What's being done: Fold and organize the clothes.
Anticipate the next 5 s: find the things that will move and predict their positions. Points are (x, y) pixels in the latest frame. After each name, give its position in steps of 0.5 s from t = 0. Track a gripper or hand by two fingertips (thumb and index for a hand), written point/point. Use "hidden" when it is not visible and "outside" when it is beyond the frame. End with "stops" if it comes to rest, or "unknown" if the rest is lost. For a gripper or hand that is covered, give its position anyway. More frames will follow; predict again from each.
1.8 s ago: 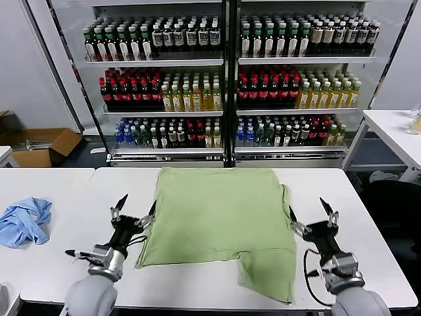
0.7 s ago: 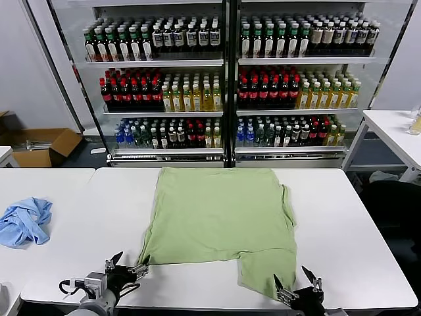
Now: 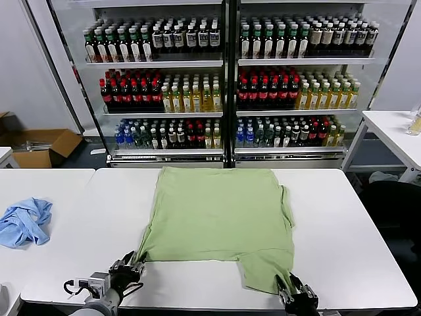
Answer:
green polo shirt: (222, 219) (222, 220) (219, 229) (216, 230) (214, 222) (214, 218) (214, 214) (214, 213) (214, 213) (214, 213) (213, 217)
robot's left gripper: (131, 257)/(145, 258) (143, 259)/(144, 260) (140, 263)/(142, 263) (125, 267)/(127, 267) (127, 236)/(128, 237) (139, 219)/(141, 219) (143, 213)/(145, 213) (135, 219)/(146, 220) (128, 224)/(151, 225) (129, 233)/(145, 235) (137, 236)/(140, 236)
robot's right gripper: (292, 278)/(280, 279) (284, 277)/(282, 277) (287, 278)/(285, 279) (283, 276)/(282, 277) (289, 243)/(287, 244) (285, 224)/(283, 224) (279, 219)/(277, 219) (286, 224)/(272, 227) (297, 237)/(273, 242) (290, 243)/(275, 245) (284, 246)/(282, 246)

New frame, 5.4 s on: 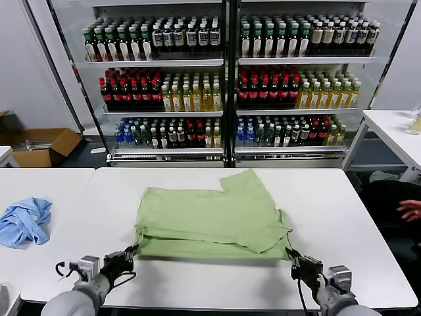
green polo shirt: (213, 221) (215, 240) (215, 244) (215, 244) (215, 244) (215, 244) (215, 244) (214, 243) (214, 243) (212, 242) (210, 248)
robot's left gripper: (135, 244)/(137, 245) (133, 268)/(134, 268) (123, 258)/(136, 262) (114, 221)/(140, 227) (121, 202)/(144, 206) (131, 199)/(151, 203) (133, 200)/(152, 204) (135, 201)/(150, 204) (145, 202)/(148, 203) (140, 197)/(141, 197) (135, 211)/(136, 212)
robot's right gripper: (292, 250)/(290, 251) (298, 271)/(296, 271) (307, 253)/(290, 257) (301, 206)/(275, 209) (278, 180)/(256, 182) (265, 177)/(245, 178) (261, 181)/(241, 182) (256, 181)/(245, 182) (252, 181)/(251, 182) (261, 176)/(260, 176) (274, 198)/(272, 198)

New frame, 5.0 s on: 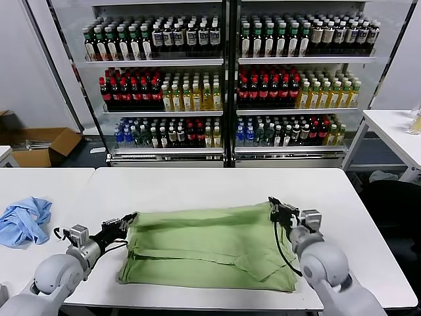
green polo shirt: (210, 248) (210, 254) (209, 257) (209, 257) (209, 257) (209, 257) (208, 257) (193, 254) (158, 249) (160, 250) (168, 252)
robot's left gripper: (135, 211)/(136, 212) (135, 226)/(136, 226) (136, 234)/(137, 234) (126, 233)/(133, 235) (119, 236)/(142, 238) (120, 247)/(142, 244) (131, 250)/(138, 249) (127, 240)/(129, 239) (64, 216)/(66, 216) (129, 222)/(131, 222) (178, 230)/(179, 229)
robot's right gripper: (274, 198)/(272, 198) (280, 215)/(278, 215) (283, 234)/(281, 234) (291, 238)/(281, 239) (302, 240)/(277, 243) (304, 242)/(277, 245) (305, 242)/(277, 246) (307, 240)/(279, 244) stops

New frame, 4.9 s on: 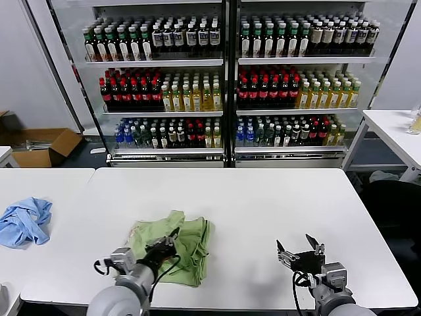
green polo shirt: (168, 251) (168, 252) (168, 252) (168, 252) (168, 252) (158, 248) (152, 243) (152, 239) (152, 235) (160, 235) (167, 236)
robot's left gripper: (172, 229)/(174, 229) (195, 228)/(205, 227) (143, 226)/(168, 225) (114, 239)/(140, 237) (126, 242)/(141, 241) (134, 240)/(135, 240) (83, 219)/(85, 219) (83, 208)/(84, 208) (169, 215)/(171, 214) (186, 202)/(195, 197) (132, 197)/(157, 192)
robot's right gripper: (309, 237)/(281, 241) (307, 236)/(279, 240) (302, 236)/(275, 240) (304, 237)/(277, 241) (304, 237)/(276, 241) (303, 236)/(276, 240) (302, 235)/(275, 239) (301, 236)/(274, 240) (304, 237)/(276, 241) (304, 233)/(276, 238) (259, 224)/(235, 228)

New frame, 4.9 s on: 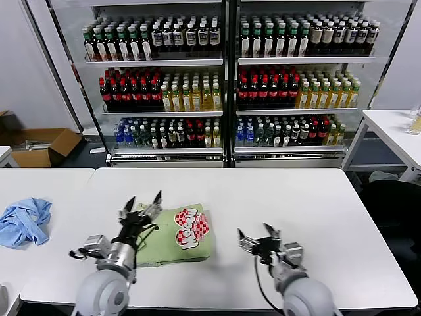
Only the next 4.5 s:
green polo shirt: (167, 236) (167, 236) (166, 236) (187, 232) (208, 229) (218, 228) (221, 228) stops
human hand: outside outside outside outside outside outside (396, 222)/(378, 217) (390, 221)/(375, 216) (380, 220)/(370, 216) (374, 219)/(368, 216)
robot's left gripper: (145, 196)/(167, 191) (115, 202)/(142, 199) (106, 200)/(134, 198) (103, 202)/(131, 201) (106, 203)/(133, 202) (111, 194)/(139, 197) (117, 180)/(146, 187) (119, 173)/(146, 185) (110, 177)/(138, 185) (117, 183)/(144, 188)
robot's right gripper: (273, 226)/(248, 230) (223, 220)/(201, 224) (210, 224)/(196, 227) (207, 218)/(205, 218) (242, 216)/(240, 216) (260, 214)/(258, 214) (285, 201)/(268, 206) (299, 187)/(274, 193) (310, 183)/(284, 189) (312, 182)/(286, 189)

